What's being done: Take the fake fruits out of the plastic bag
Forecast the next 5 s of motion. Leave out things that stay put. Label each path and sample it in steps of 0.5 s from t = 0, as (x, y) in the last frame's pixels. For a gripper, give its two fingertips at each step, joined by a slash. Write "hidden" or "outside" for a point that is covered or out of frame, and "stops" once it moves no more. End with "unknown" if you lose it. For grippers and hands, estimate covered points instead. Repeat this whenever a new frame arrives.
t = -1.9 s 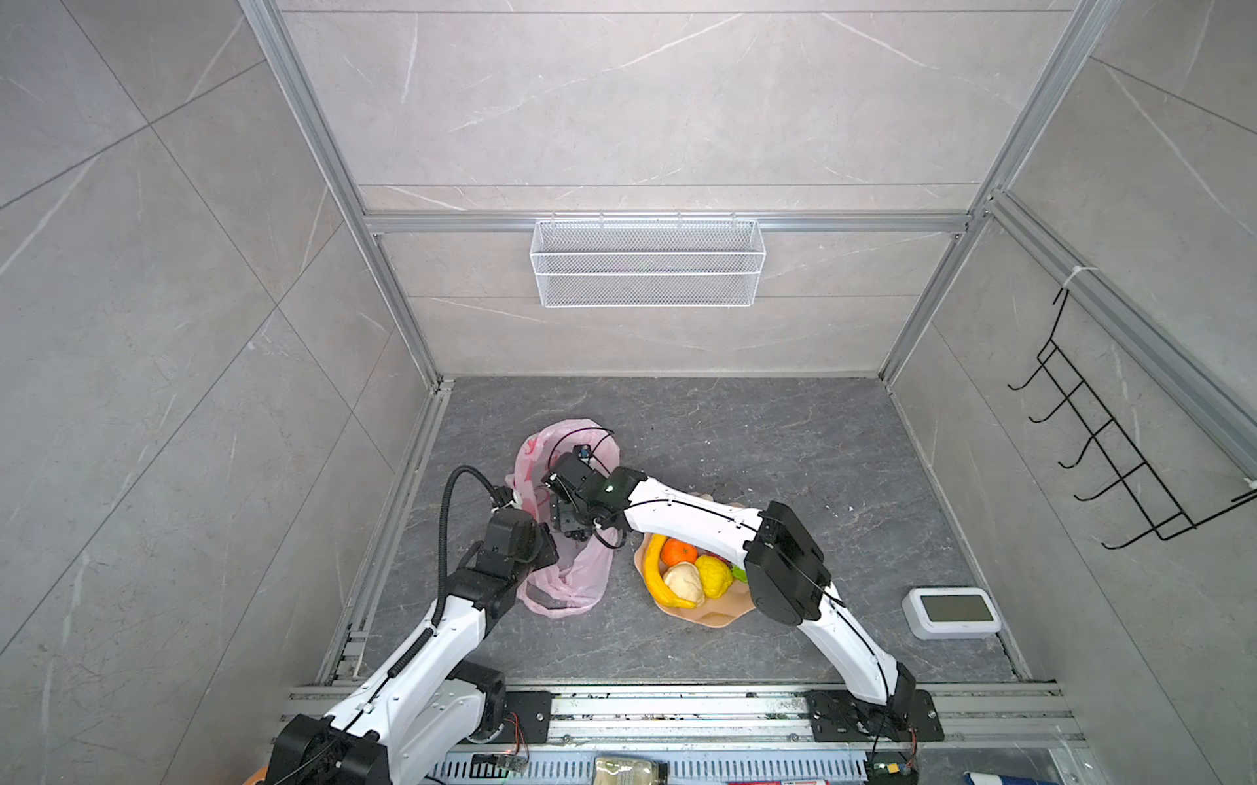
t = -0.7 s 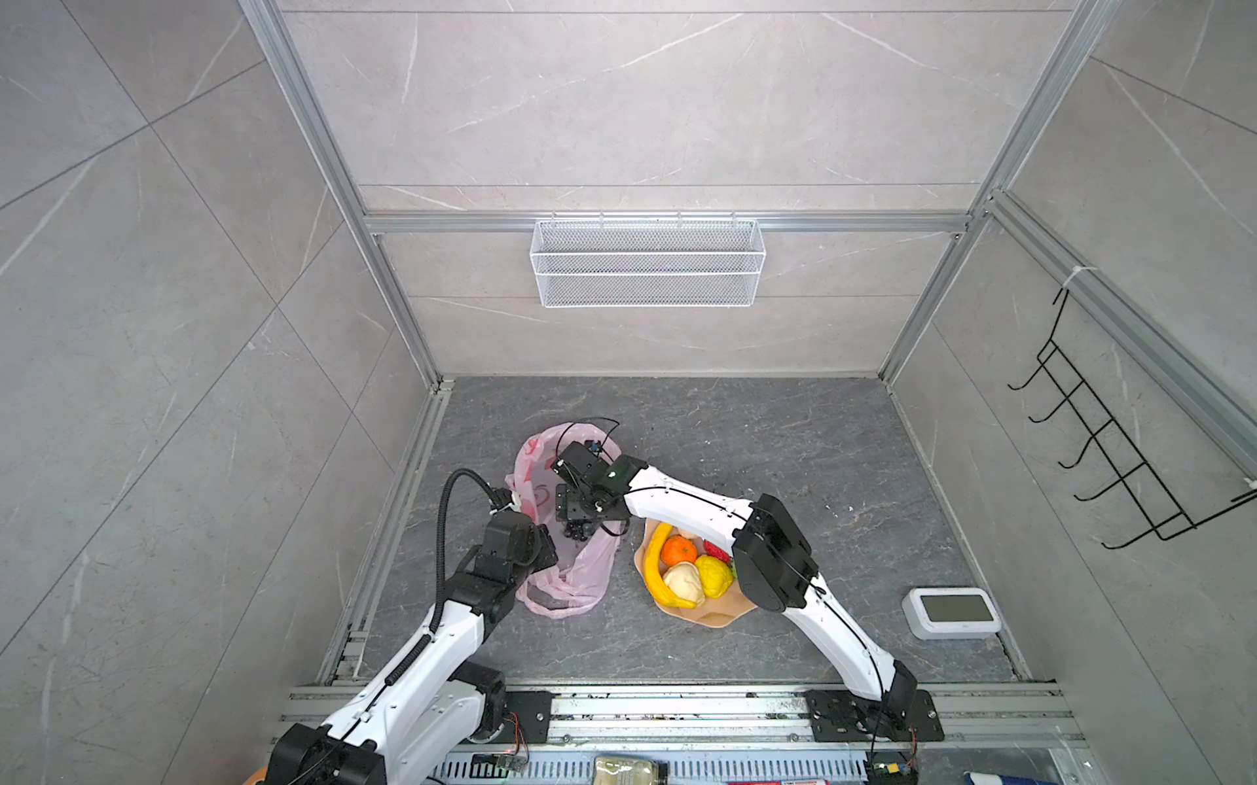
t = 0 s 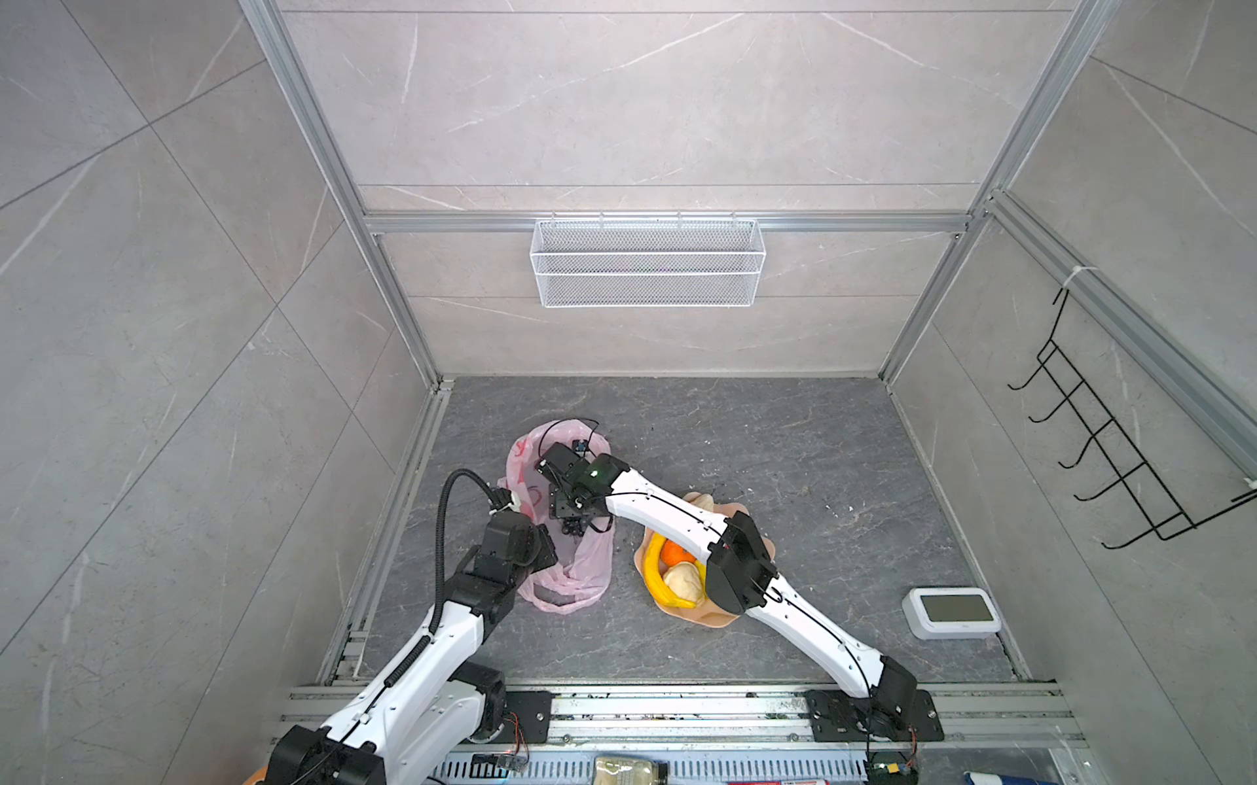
dark grape bunch: (572, 516) (571, 516) (570, 514) (568, 512) (570, 506) (600, 502) (653, 511) (699, 542) (708, 559) (716, 574) (718, 578)
right gripper: (556, 508)/(579, 514) (560, 508)/(579, 512) (560, 504)/(575, 506) (558, 501)/(573, 504) (559, 491)/(574, 496) (585, 481)/(599, 488) (637, 486)/(651, 494) (680, 514)/(694, 522) (688, 532)/(702, 538) (694, 545)/(708, 551) (696, 546)/(711, 557)

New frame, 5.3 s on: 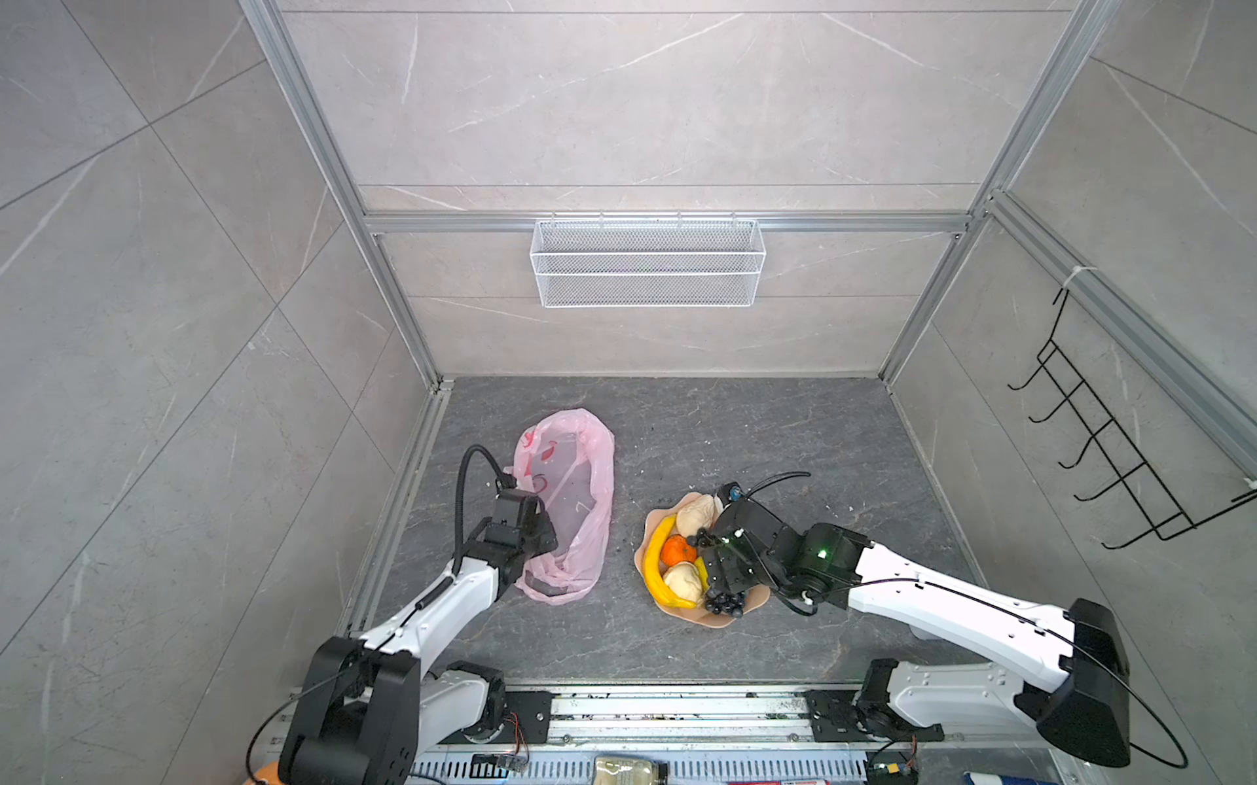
pink plastic bag: (564, 502) (607, 445) (666, 416) (679, 415) stops
dark grape bunch: (719, 577) (721, 573) (721, 573) (721, 573) (721, 573) (713, 569) (695, 561) (674, 549) stops
peach scalloped bowl: (703, 561) (703, 561) (703, 561) (703, 561) (703, 561) (699, 559) (682, 551) (662, 540) stops
yellow banana: (660, 567) (660, 567) (660, 567) (660, 567) (660, 567) (656, 565) (638, 557) (619, 548) stops
orange fruit: (678, 553) (678, 553) (678, 553) (678, 553) (678, 553) (674, 551) (658, 544) (636, 534) stops
round cream fruit: (683, 581) (683, 581) (683, 581) (683, 581) (683, 581) (678, 579) (662, 571) (640, 561) stops
yellow lemon: (713, 575) (713, 575) (713, 575) (713, 575) (713, 575) (707, 571) (689, 563) (668, 553) stops
red fruit: hidden (723, 542) (723, 542) (723, 542) (723, 542) (719, 538) (701, 528) (682, 518) stops
green fruit: hidden hidden (748, 561) (748, 561) (748, 561) (744, 555) (727, 548) (705, 538) stops
beige pear: (693, 518) (693, 518) (693, 518) (693, 518) (693, 518) (689, 514) (674, 506) (654, 498) stops
left gripper: (550, 528)/(556, 538) (591, 449)/(593, 459) (637, 400)/(634, 410) (643, 381)/(636, 405) (612, 426)/(609, 455) (579, 475)/(583, 502) (575, 477)/(579, 504) (568, 504)/(572, 530) (562, 504)/(566, 530) (549, 495)/(554, 522) (518, 504)/(536, 528)
right gripper: (697, 544)/(715, 559) (737, 539)/(743, 568) (760, 538)/(764, 562) (767, 539)/(773, 561) (757, 563)/(761, 582) (736, 569)/(742, 583) (717, 563)/(723, 575) (695, 555)/(701, 567) (689, 551)/(695, 563) (729, 525)/(735, 562) (776, 497)/(774, 527)

